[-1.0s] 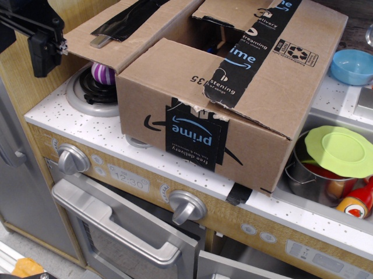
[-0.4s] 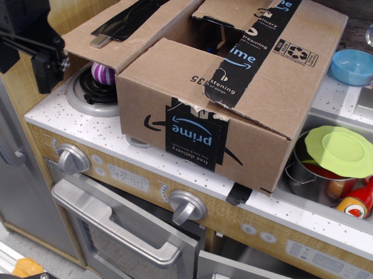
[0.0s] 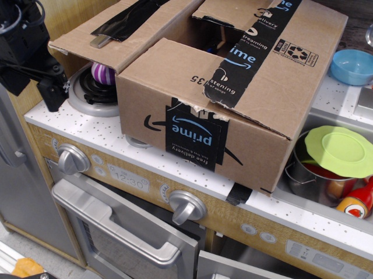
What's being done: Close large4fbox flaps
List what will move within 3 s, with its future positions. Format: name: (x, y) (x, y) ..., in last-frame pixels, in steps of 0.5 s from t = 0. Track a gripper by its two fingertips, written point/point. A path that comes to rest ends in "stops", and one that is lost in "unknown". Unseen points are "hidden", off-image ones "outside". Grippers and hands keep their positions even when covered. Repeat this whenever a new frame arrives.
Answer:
cardboard box flap with black tape: (129, 26) (130, 26) (131, 23) (146, 12) (163, 6) (176, 7) (191, 20)
black robot gripper: (54, 110)/(16, 95) (68, 100)/(36, 85) (81, 80)/(50, 62) (91, 58)/(58, 37) (117, 37)/(79, 15) (151, 28)/(110, 3) (192, 48)/(149, 27)

